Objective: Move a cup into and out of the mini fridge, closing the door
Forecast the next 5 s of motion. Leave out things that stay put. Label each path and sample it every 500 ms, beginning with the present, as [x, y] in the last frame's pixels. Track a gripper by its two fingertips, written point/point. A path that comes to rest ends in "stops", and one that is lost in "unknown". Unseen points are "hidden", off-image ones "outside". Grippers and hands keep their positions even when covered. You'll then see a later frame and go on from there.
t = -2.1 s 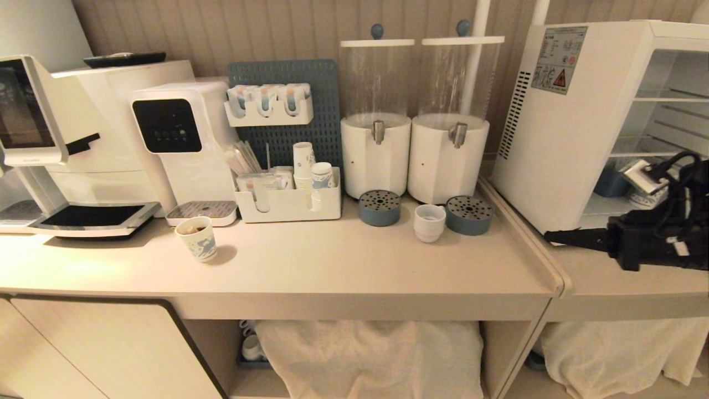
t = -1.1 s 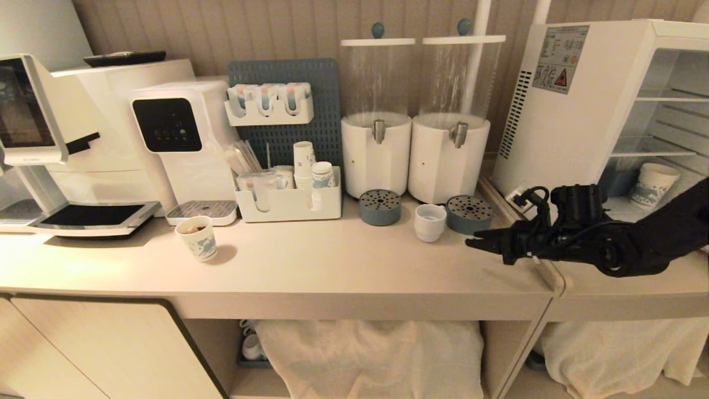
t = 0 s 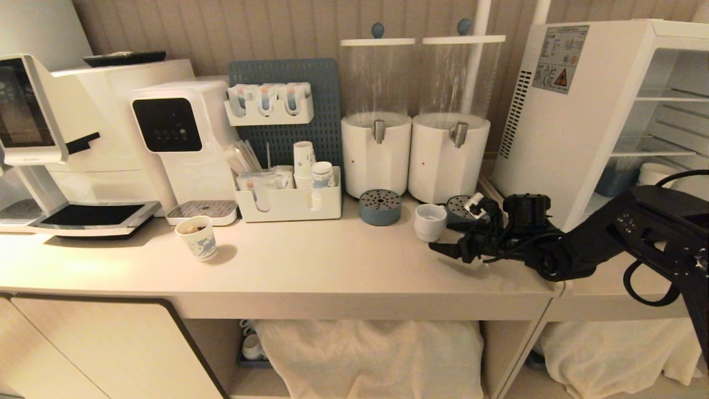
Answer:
robot's right gripper: [427, 246]/[446, 225] [425, 241]/[445, 221] [421, 234]/[442, 214] [417, 233]/[438, 213] [414, 232]/[435, 213] [412, 229]/[433, 210] [412, 231]/[433, 213] [412, 227]/[433, 209] [412, 227]/[433, 209] [415, 223]/[431, 211] [417, 222]/[432, 210]

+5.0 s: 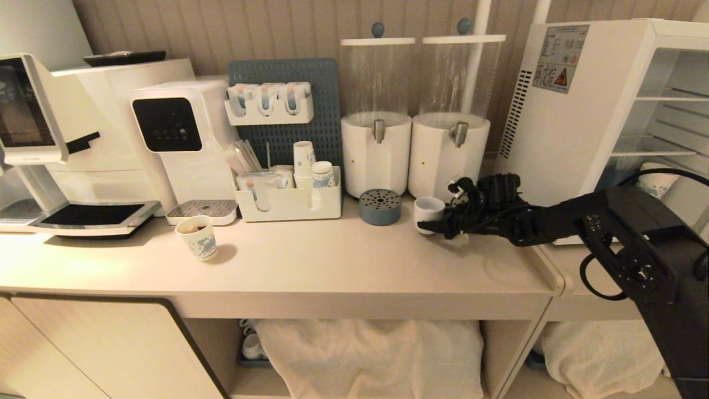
white ceramic cup: [429, 215] [440, 206] [475, 193] [581, 207] [675, 250] [689, 359] hidden hidden hidden hidden hidden
white-framed glass mini fridge door: hidden hidden hidden hidden hidden [703, 234] [703, 234] [702, 231] [697, 217] [692, 204] [681, 187]
robot's right gripper: [417, 222]/[432, 210] [426, 216]/[441, 203] [459, 204]/[475, 189] [537, 211]/[554, 188] [655, 276]/[674, 236] outside outside outside outside stops

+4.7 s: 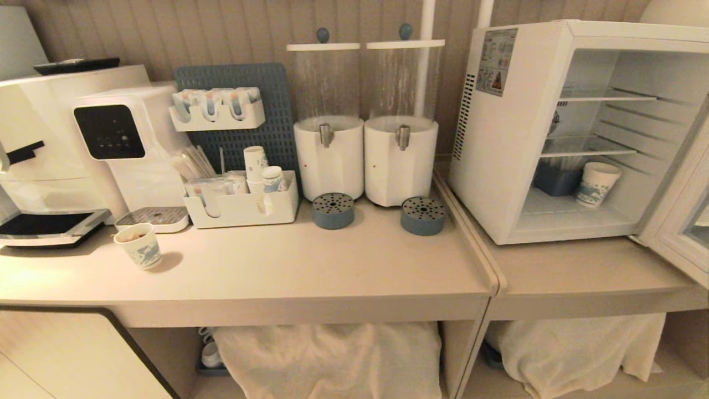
white ceramic cup: hidden hidden hidden hidden [606, 171] [558, 178] [506, 188] [488, 192] [479, 193] [472, 191] [467, 188]
white-framed glass mini fridge door: [690, 197] [674, 179] [662, 175] stops
robot's right gripper: outside outside outside outside [641, 180]/[685, 172] [516, 190]/[546, 183] [482, 195]/[508, 190] [469, 198]/[493, 194] [461, 197]/[484, 192] [455, 198]/[477, 194] [447, 205]/[469, 201]

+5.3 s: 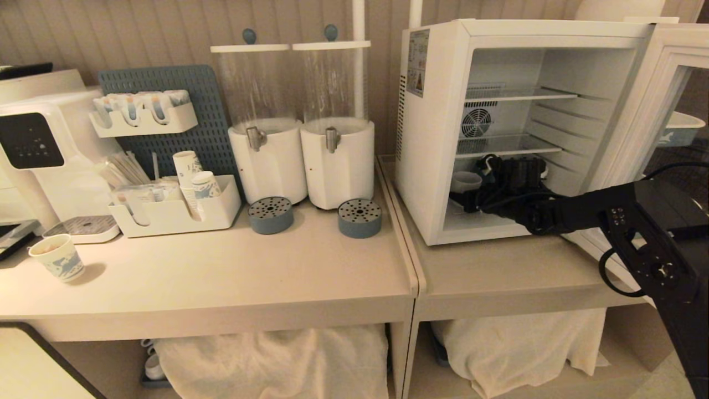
robot's right gripper: [446, 206]/[468, 201] [445, 208]/[468, 203] [446, 210]/[468, 205] [447, 213]/[466, 209] [446, 214]/[466, 209] [446, 216]/[469, 210] [449, 214]/[475, 208] [454, 217]/[483, 209] [483, 206]/[484, 205] [507, 209]/[508, 209] [590, 245]/[591, 244]

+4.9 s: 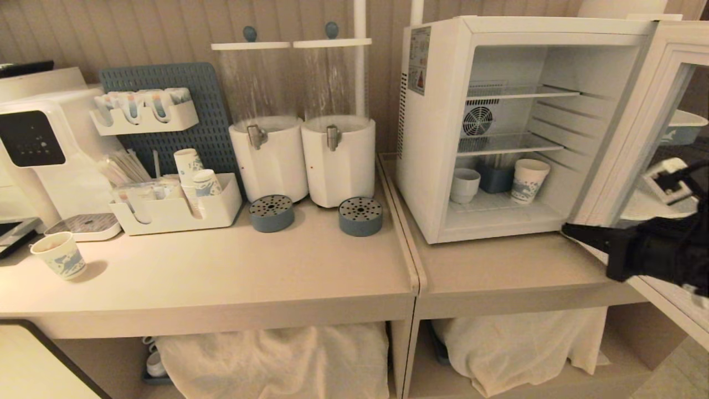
white ceramic cup: [464, 185] [464, 185] [464, 185] [463, 184] [453, 182] [428, 178] [402, 174] [374, 173] [343, 174] [312, 175] [310, 175]
white-framed glass mini fridge door: [662, 175] [662, 175] [662, 175] [661, 174] [653, 171] [633, 165] [614, 160] [581, 157] [540, 157] [498, 156] [494, 156]
robot's right gripper: [560, 231]/[561, 230] [687, 298]/[688, 298] outside outside stops

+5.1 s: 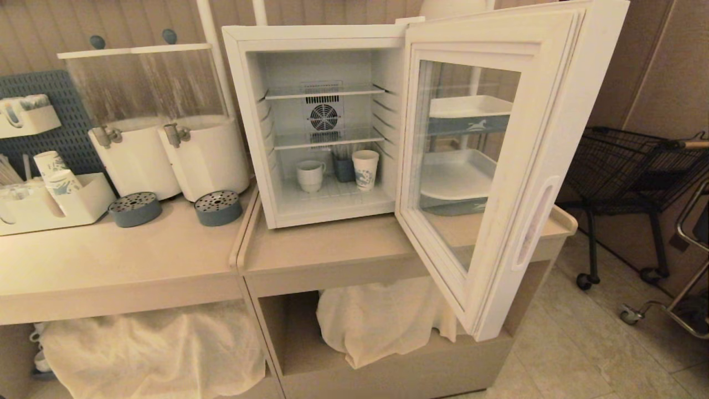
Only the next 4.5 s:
white-framed glass mini fridge door: [494, 156] [494, 156] [494, 156] [494, 156] [495, 155] [493, 155] [491, 155] [472, 156] [394, 154] [341, 145]
robot's right gripper: outside outside outside outside [655, 118]/[656, 118] [607, 121]/[606, 122] [555, 123]/[554, 124] [488, 123]/[488, 124] [415, 93]/[416, 94] [357, 138]/[358, 138]

